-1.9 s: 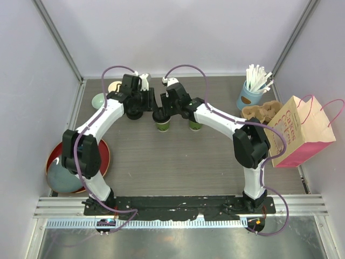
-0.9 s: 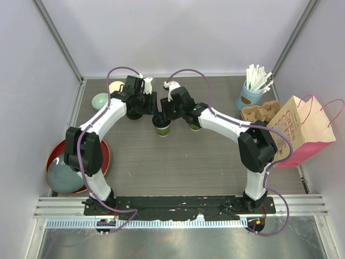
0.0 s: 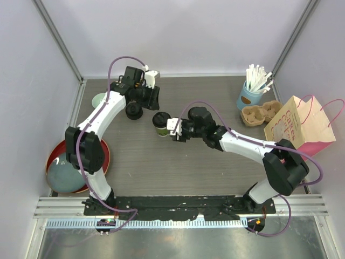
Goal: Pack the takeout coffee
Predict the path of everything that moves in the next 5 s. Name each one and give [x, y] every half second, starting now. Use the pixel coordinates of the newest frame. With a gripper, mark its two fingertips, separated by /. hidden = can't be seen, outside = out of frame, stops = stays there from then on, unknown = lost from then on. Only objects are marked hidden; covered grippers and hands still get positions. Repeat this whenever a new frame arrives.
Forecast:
green coffee cup with black lid: [162, 124] [162, 124] [162, 124] [162, 124] [161, 123] [162, 123] [162, 123] [162, 123] [163, 124] [166, 126] [169, 126]
robot's left gripper: [152, 106]/[159, 108] [153, 106]/[160, 108] [155, 109]/[162, 111] [156, 109]/[162, 111] [156, 110]/[162, 111] [156, 114]/[161, 115] [157, 115]/[161, 116] [157, 115]/[160, 116] [156, 115]/[160, 117] [154, 115]/[161, 117] [151, 116]/[159, 119]
robot's right gripper: [170, 135]/[171, 125] [169, 131]/[168, 122] [169, 133]/[168, 126] [168, 130]/[167, 124] [166, 129]/[165, 123] [168, 128]/[167, 123] [168, 127]/[167, 124] [168, 127]/[168, 125] [168, 127]/[167, 126] [175, 140]/[175, 140] [168, 139]/[167, 133]

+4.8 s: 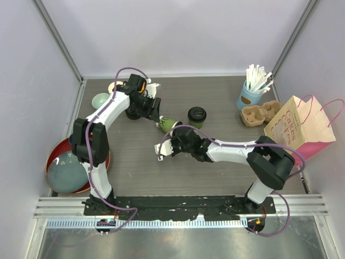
robot's left gripper: [152, 119]/[159, 121] [152, 113]/[160, 115] [153, 118]/[160, 119] [153, 118]/[160, 119] [153, 120]/[159, 121] [153, 120]/[159, 121] [153, 121]/[158, 123] [145, 122]/[154, 124] [139, 119]/[148, 121] stops
robot's right gripper: [171, 139]/[171, 138] [164, 131]/[171, 122] [169, 133]/[179, 130] [174, 127]/[181, 127] [177, 130]/[183, 132] [174, 131]/[177, 133] [175, 130]/[175, 130] [176, 130]/[176, 130] [167, 130]/[167, 130] [164, 139]/[164, 139] [164, 140]/[164, 139]

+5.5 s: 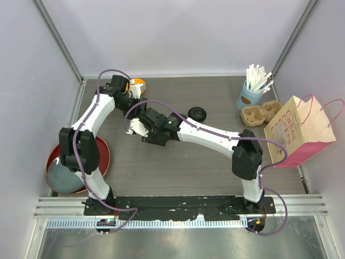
robot's left gripper: [139, 121]/[148, 122] [141, 121]/[148, 122] [146, 120]/[150, 120] [148, 121]/[152, 120] [150, 123]/[153, 122] [152, 123]/[154, 123] [153, 123]/[154, 123] [154, 125]/[154, 124] [154, 122]/[154, 121] stops
robot's right gripper: [159, 141]/[160, 133] [156, 133]/[160, 125] [173, 111]/[177, 111] [170, 116]/[173, 116] [170, 120]/[173, 120] [170, 120]/[171, 120] [171, 121]/[171, 121] [172, 122]/[172, 122] [171, 122]/[171, 122] [168, 127]/[168, 127] [168, 131]/[171, 131]

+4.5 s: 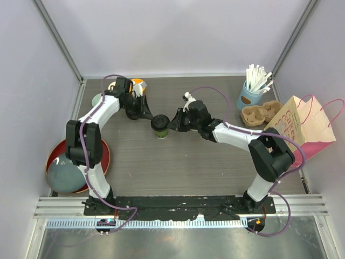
robot's left gripper: [153, 119]/[153, 118] [152, 119]/[154, 119] [149, 115]/[152, 115] [150, 124]/[152, 124] [151, 125]/[153, 125] [153, 125]/[155, 125] [154, 124]/[155, 124] [155, 121]/[156, 121] [157, 113]/[157, 113] [156, 112]/[156, 112] [152, 112]/[154, 112]
robot's right gripper: [168, 127]/[168, 127] [168, 130]/[172, 131] [176, 111]/[178, 111] [172, 119]/[174, 118] [171, 118]/[173, 118] [170, 119]/[171, 119] [173, 121]/[173, 121] [174, 122]/[174, 122] [170, 124]/[170, 124] [171, 124]/[171, 124] [173, 124]/[173, 124]

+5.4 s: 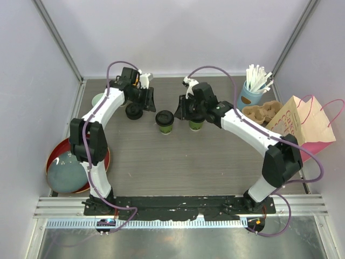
paper bag with pink handles: [298, 132] [298, 132] [298, 132] [298, 132] [298, 133] [305, 134] [306, 119] [245, 98] [187, 112] [171, 133] [154, 145]
robot's left gripper: [150, 110]/[155, 110] [137, 103]/[149, 105] [137, 106]/[149, 109] [134, 106]/[146, 109] [134, 107]/[146, 110] [134, 107]/[146, 110] [131, 107]/[144, 110] [119, 107]/[132, 109] [108, 107]/[121, 107] stops
robot's right gripper: [175, 115]/[178, 115] [254, 94]/[275, 97] [281, 109]/[301, 110] [281, 111]/[299, 110] [290, 110]/[296, 110] [299, 113]/[299, 113] [311, 91]/[311, 91] [251, 80]/[251, 80] [183, 116]/[183, 116] [157, 147]/[157, 147] [148, 156]/[148, 156]

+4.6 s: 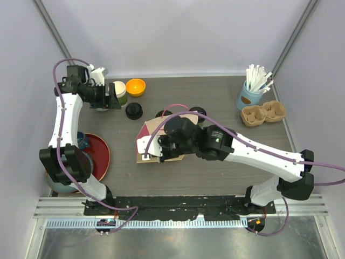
paper bag with pink handles: [167, 138] [150, 147] [145, 147] [147, 146] stops
robot's left gripper: [107, 107]/[120, 107] [107, 104]/[119, 106] [103, 96]/[116, 105] [107, 103]/[119, 113] [107, 103]/[119, 113] [108, 106]/[120, 115] [107, 106]/[119, 116] stops
robot's right gripper: [156, 149]/[156, 149] [148, 157]/[148, 157] [145, 156]/[145, 156] [147, 161]/[142, 145] [167, 145]/[169, 128] [254, 88]/[269, 87] [264, 108]/[274, 108] [258, 112]/[267, 110] [263, 111]/[264, 111] [264, 109]/[265, 109] [270, 104]/[271, 104]

